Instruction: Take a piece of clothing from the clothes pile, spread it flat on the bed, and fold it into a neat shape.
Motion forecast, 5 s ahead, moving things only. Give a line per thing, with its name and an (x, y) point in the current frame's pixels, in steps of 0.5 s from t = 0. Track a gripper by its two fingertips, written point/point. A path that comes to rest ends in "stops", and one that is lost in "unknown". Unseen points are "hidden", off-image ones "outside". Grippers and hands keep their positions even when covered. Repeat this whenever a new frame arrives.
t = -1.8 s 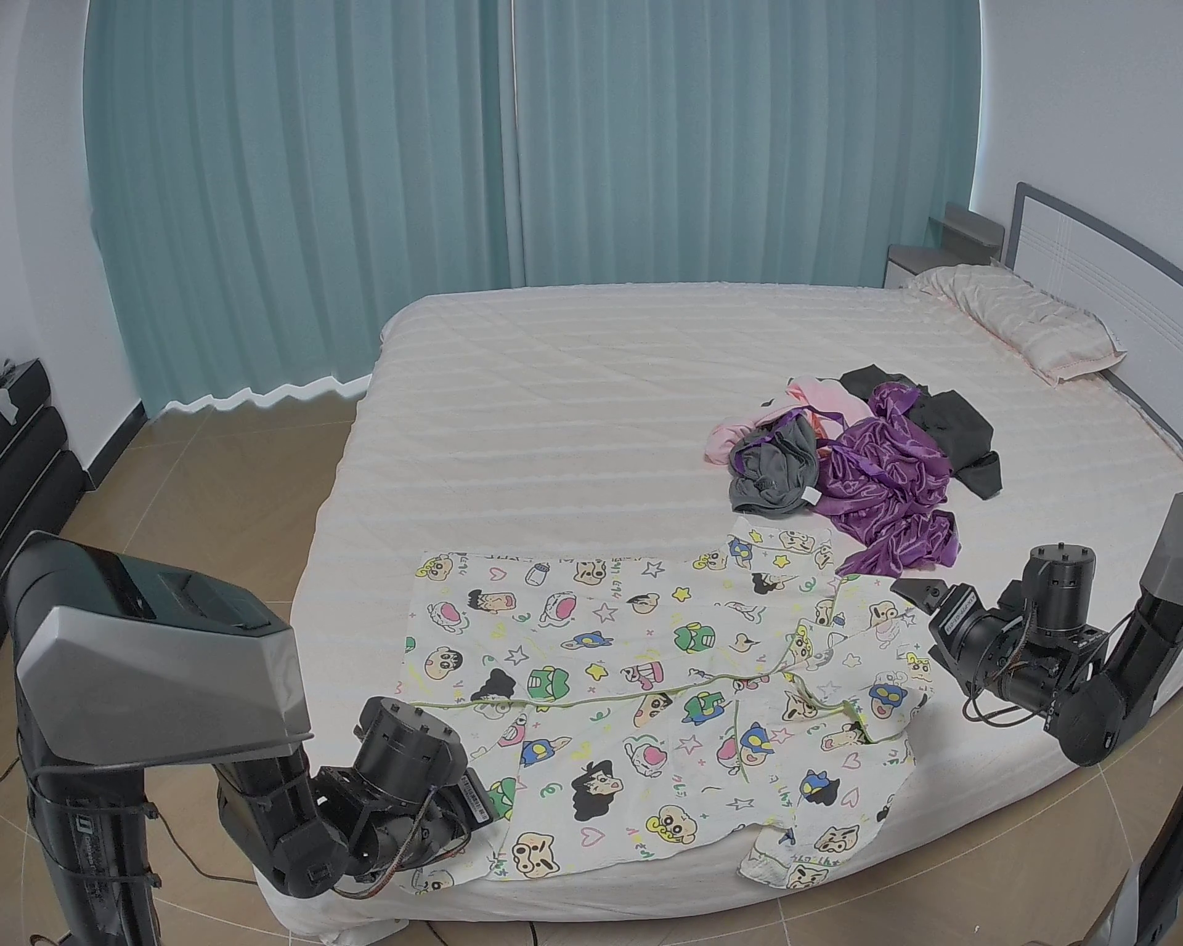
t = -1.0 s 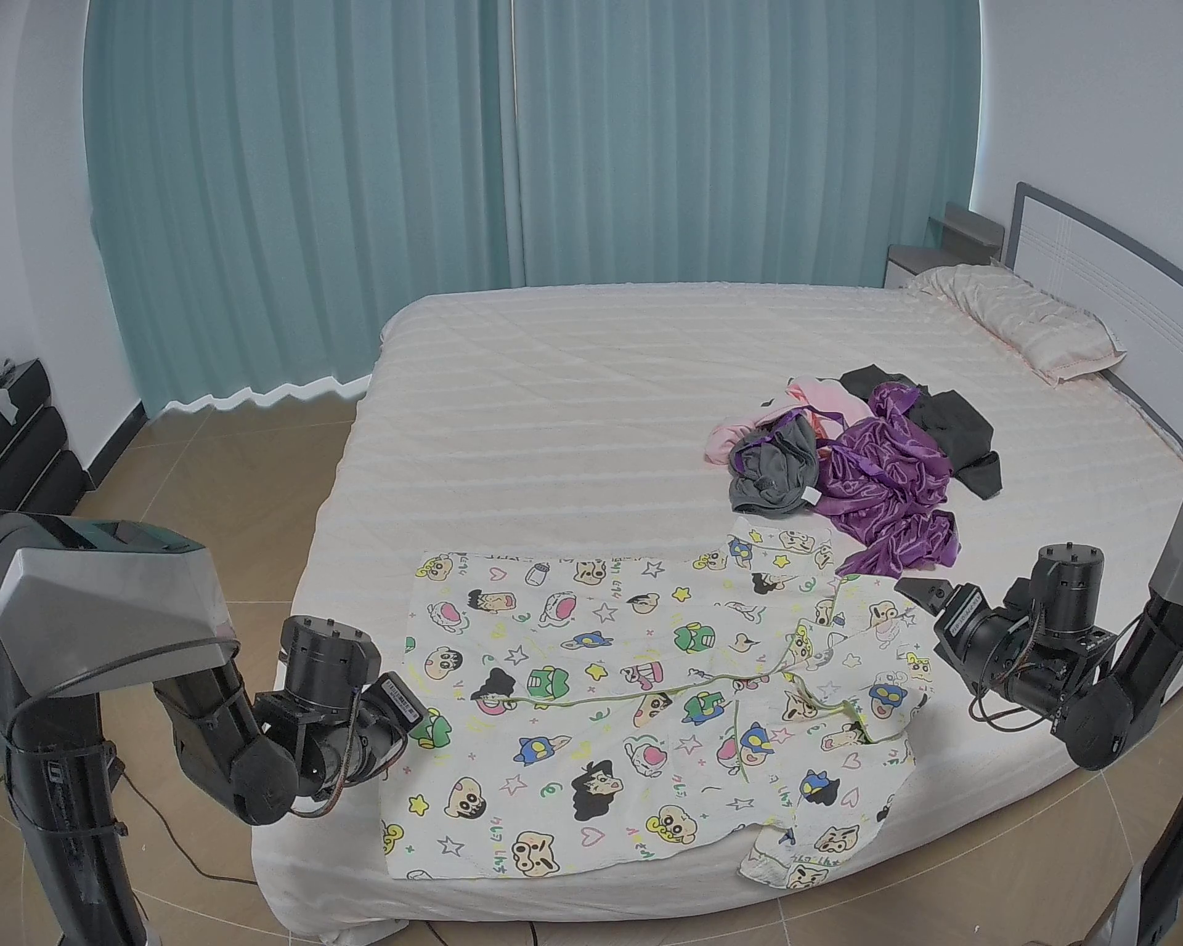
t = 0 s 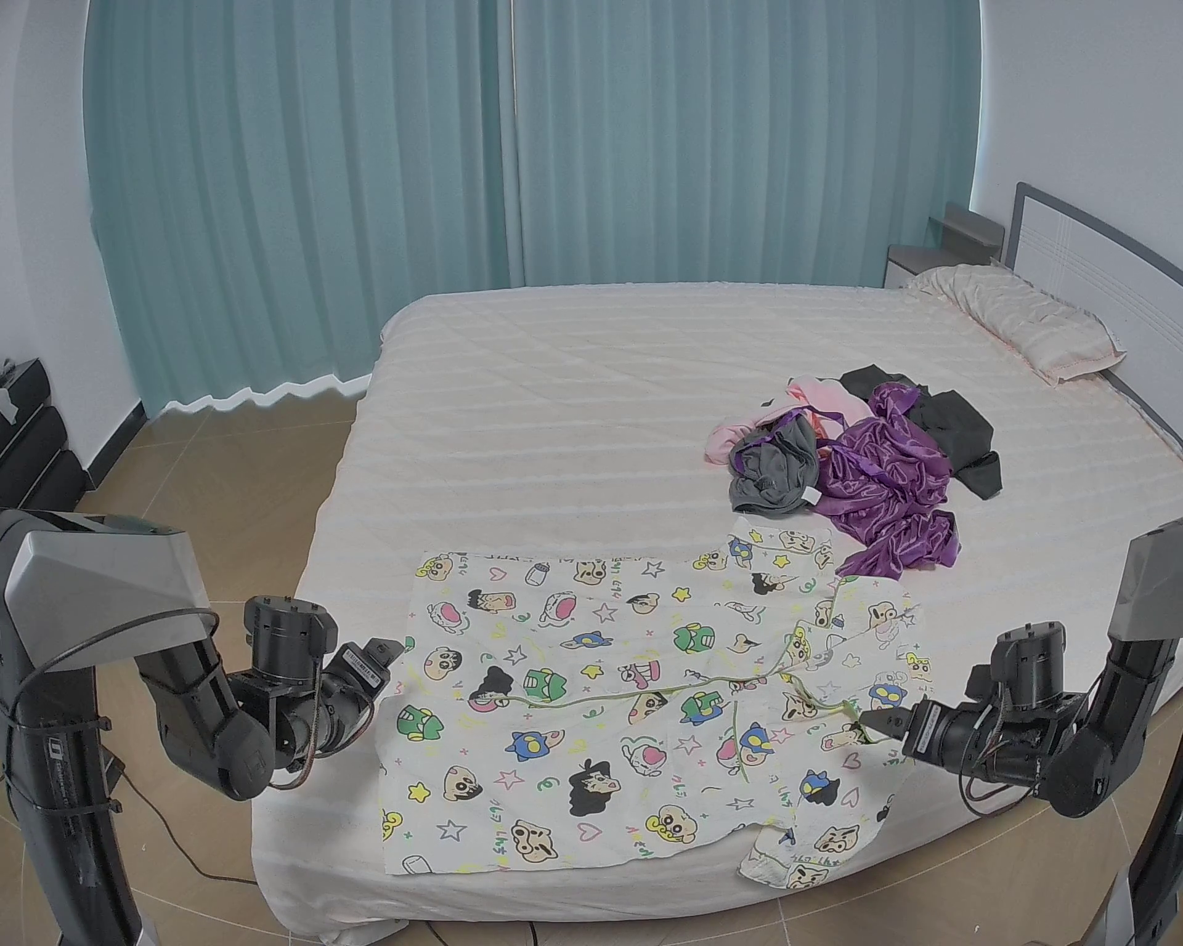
white cartoon-print shirt: (653, 708) (654, 717) (654, 722) (654, 720) (653, 718) (653, 716) (653, 716) (653, 717) (654, 729) (656, 740) (656, 742)
robot's left gripper: (351, 712)/(399, 650) (355, 713)/(397, 643) (353, 713)/(394, 643) (353, 715)/(394, 646) (347, 748)/(399, 689) (356, 784)/(419, 739) (355, 831)/(433, 811) (352, 828)/(429, 808) (356, 781)/(422, 741) (358, 774)/(423, 731) (363, 770)/(424, 722)
robot's right gripper: (865, 716)/(925, 739) (854, 778)/(920, 787) (853, 788)/(919, 795) (848, 805)/(914, 805) (842, 802)/(907, 801) (821, 835)/(888, 828) (818, 834)/(885, 828) (841, 792)/(906, 791) (897, 634)/(951, 652) (871, 519)/(921, 554) (813, 532)/(864, 565)

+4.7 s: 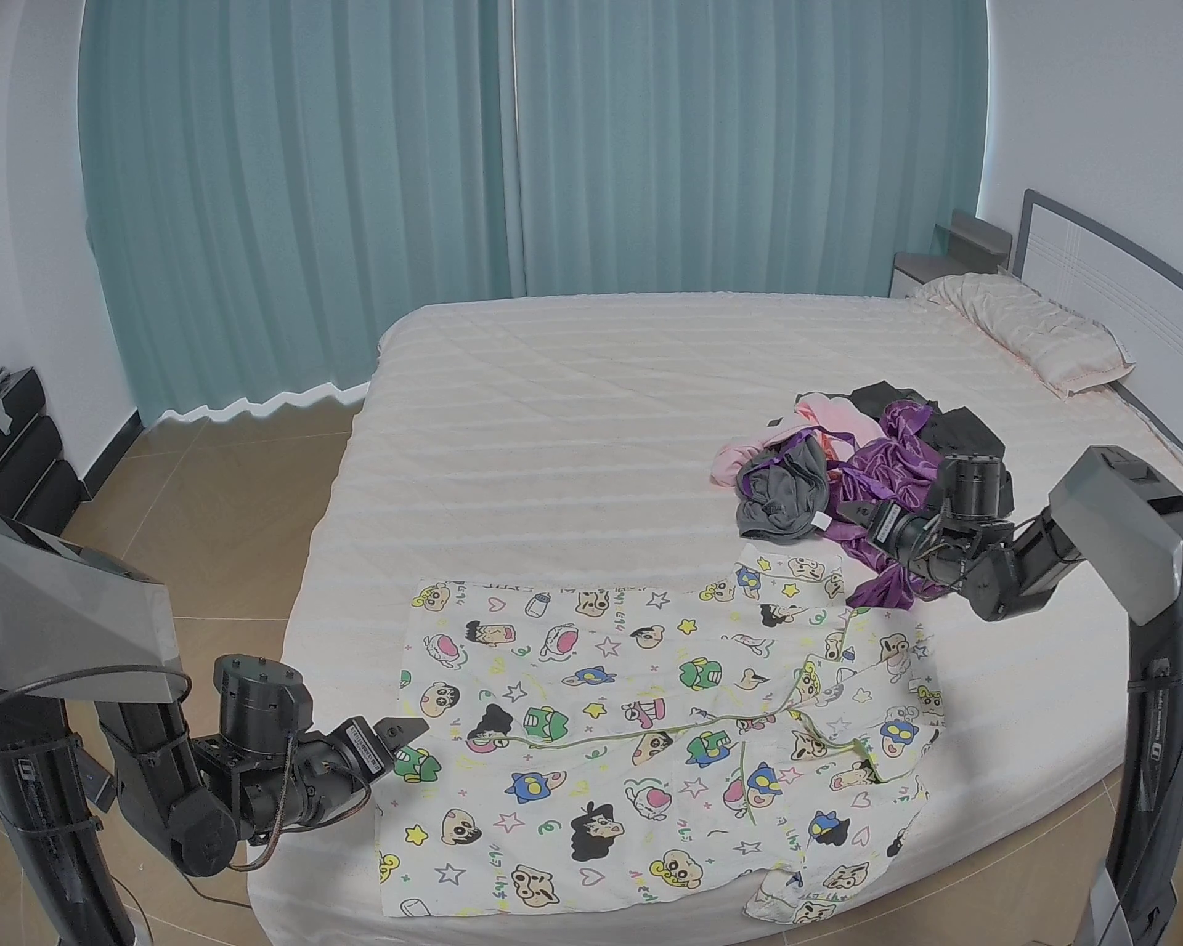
white cartoon-print shirt: (656, 745) (656, 741) (658, 734) (657, 770) (657, 785) stops
robot's left gripper: (360, 771)/(423, 726) (363, 770)/(424, 722) (365, 769)/(424, 719) (365, 767)/(424, 717) (365, 766)/(424, 715) (366, 766)/(424, 715) (366, 766)/(425, 715) (364, 755)/(421, 703) (364, 663)/(419, 609) (381, 625)/(446, 596) (398, 639)/(461, 614)
robot's right gripper: (842, 510)/(893, 546) (805, 538)/(857, 571) (798, 545)/(849, 576) (794, 557)/(846, 587) (796, 588)/(851, 616) (811, 603)/(833, 613) (836, 549)/(839, 551) (839, 532)/(841, 534) (835, 543)/(838, 545) (833, 557)/(836, 559) (833, 560)/(836, 562)

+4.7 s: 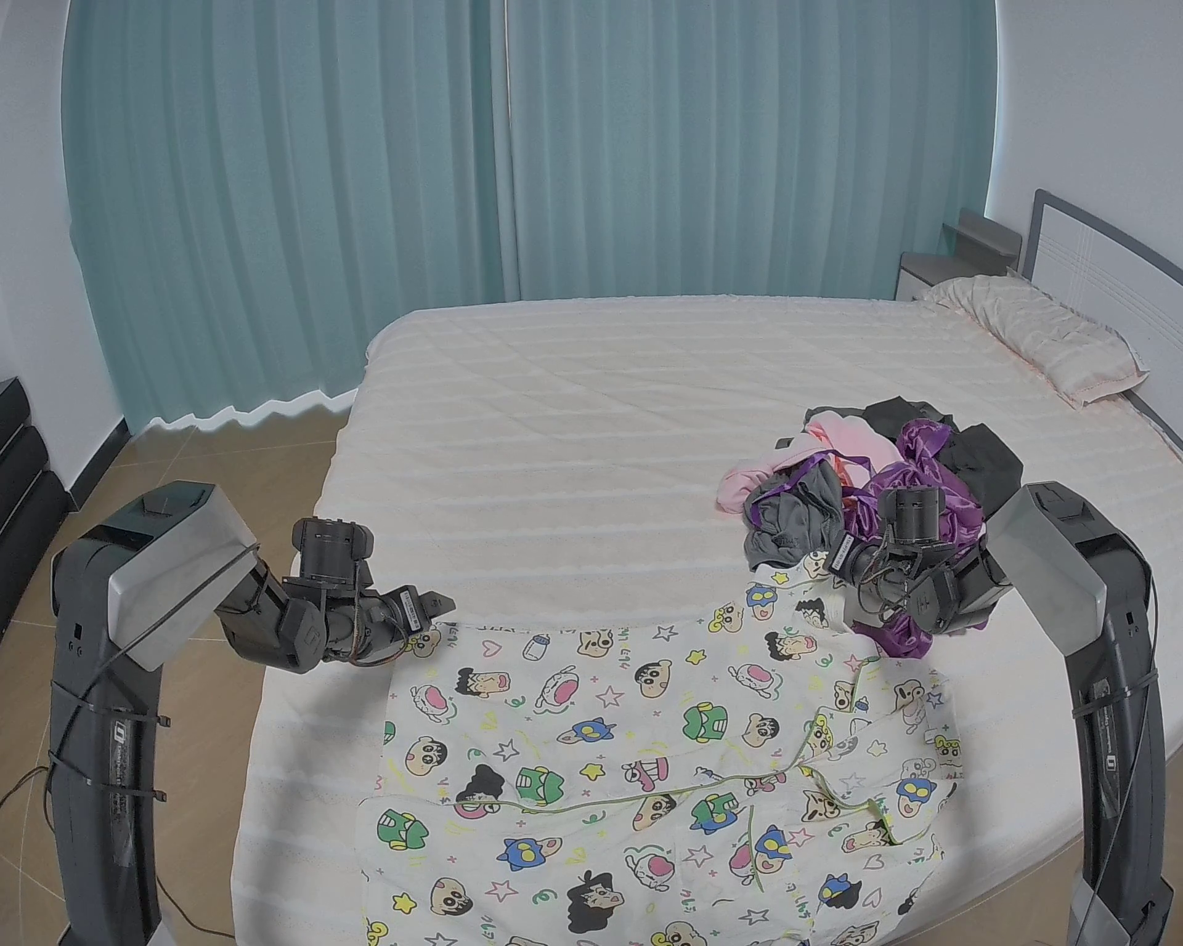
white cartoon-print shirt: (662, 783) (659, 780) (657, 777) (656, 770) (655, 763) (654, 758) (654, 758) (654, 756) (654, 748) stops
robot's left gripper: (387, 632)/(450, 606) (413, 643)/(459, 625) (422, 617)/(424, 616) (402, 580)/(405, 578) (393, 571)/(395, 569) (375, 582)/(411, 562) (334, 596)/(388, 556) (301, 642)/(354, 592) (312, 751)/(366, 697) (329, 784)/(383, 729) (342, 817)/(404, 770)
robot's right gripper: (833, 558)/(836, 560) (833, 561)/(836, 562) (833, 546)/(836, 548) (834, 521)/(837, 522) (834, 501)/(836, 503) (824, 508)/(836, 515) (835, 505)/(888, 537) (874, 546)/(929, 580) (896, 705)/(955, 723) (864, 797)/(929, 791) (851, 841)/(918, 830)

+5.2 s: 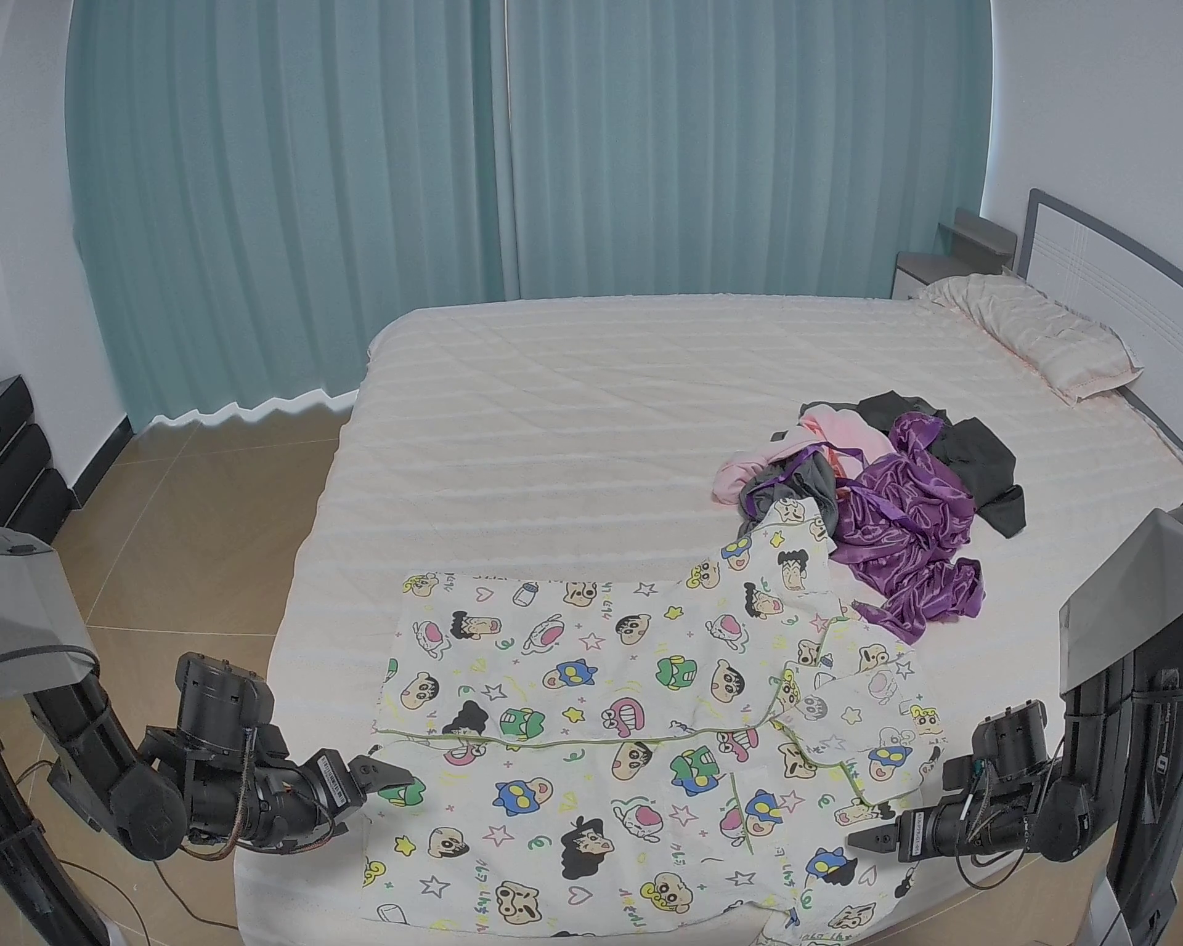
robot's left gripper: (345, 824)/(408, 778) (343, 836)/(410, 797) (343, 840)/(411, 802) (344, 839)/(411, 801) (345, 840)/(412, 802) (346, 844)/(413, 806) (346, 844)/(413, 806) (346, 844)/(413, 806) (346, 844)/(414, 806) (344, 846)/(411, 809) (332, 888)/(415, 880)
robot's right gripper: (853, 839)/(920, 829) (865, 857)/(934, 845) (856, 835)/(899, 829) (889, 761)/(892, 761) (870, 706)/(889, 708) (900, 730)/(955, 742) (889, 787)/(946, 793) (860, 845)/(921, 832) (851, 851)/(910, 837) (886, 844)/(889, 844) (888, 830)/(891, 830)

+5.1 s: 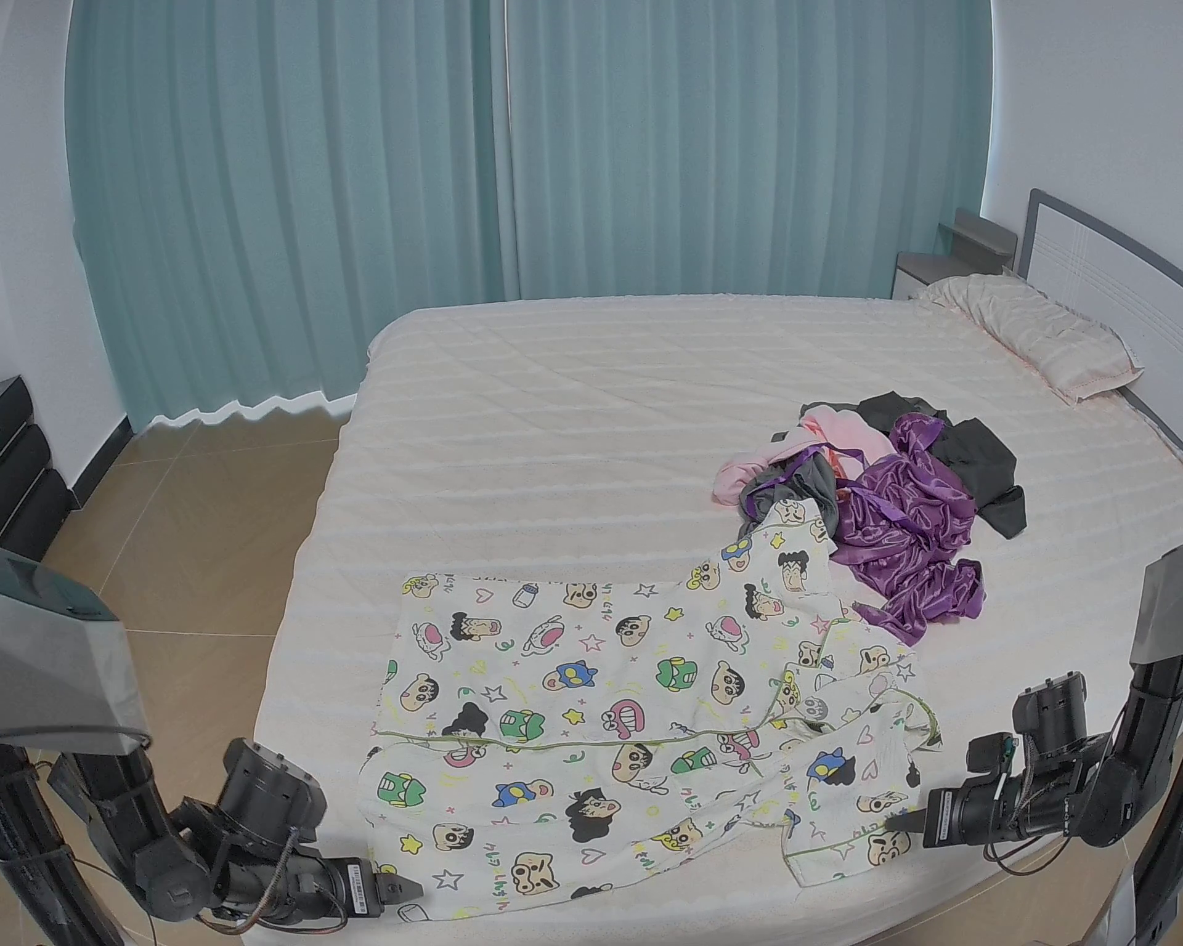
white cartoon-print shirt: (649, 721) (646, 716) (643, 711) (646, 716) (653, 726) (654, 735) (654, 746) (653, 760) (660, 762) (668, 742) (667, 726)
robot's left gripper: (329, 891)/(415, 888) (348, 894)/(441, 901) (376, 892)/(445, 897) (399, 891)/(404, 891) (361, 875)/(365, 875) (339, 874)/(343, 874) (331, 888)/(336, 888) (326, 910)/(331, 910) (340, 888)/(345, 887) (355, 818)/(359, 816) (376, 757)/(379, 755)
robot's right gripper: (889, 823)/(892, 823) (894, 768)/(896, 768) (897, 757)/(900, 758) (899, 764)/(901, 764) (914, 798)/(917, 799) (939, 847)/(941, 846) (959, 881)/(962, 880) (965, 918)/(967, 917) (978, 895)/(981, 894) (975, 847)/(977, 846) (960, 796)/(963, 795)

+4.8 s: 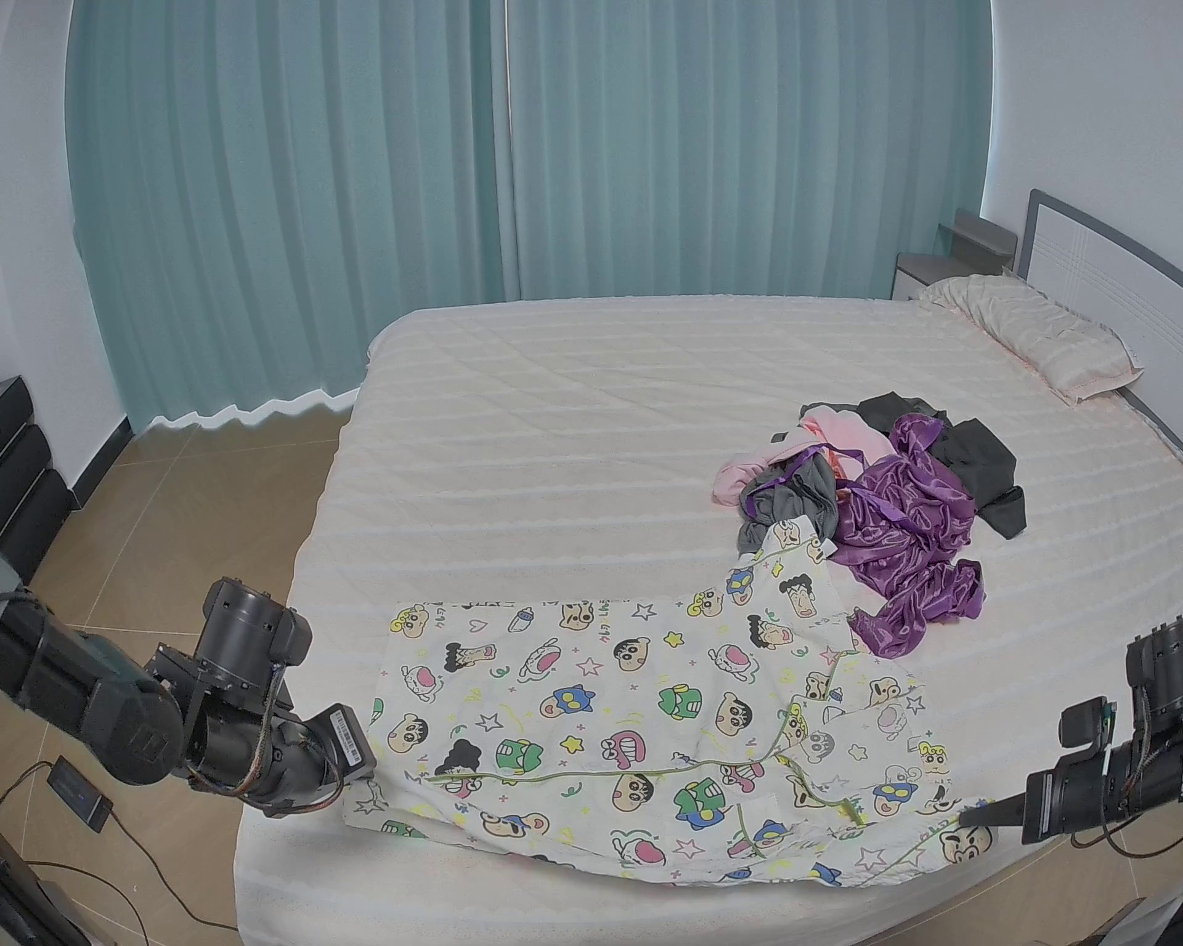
robot's left gripper: (365, 777)/(369, 775) (386, 745)/(389, 742) (390, 728)/(393, 725) (398, 723)/(404, 718) (356, 747)/(419, 691) (336, 804)/(392, 736) (334, 827)/(386, 758) (336, 833)/(390, 765) stops
robot's right gripper: (963, 818)/(966, 818) (954, 772)/(957, 772) (934, 737)/(936, 737) (912, 728)/(918, 729) (885, 704)/(936, 742) (851, 691)/(897, 750) (846, 719)/(889, 774) (849, 726)/(890, 780) (861, 746)/(879, 769) (877, 765)/(879, 767) (883, 754)/(885, 756)

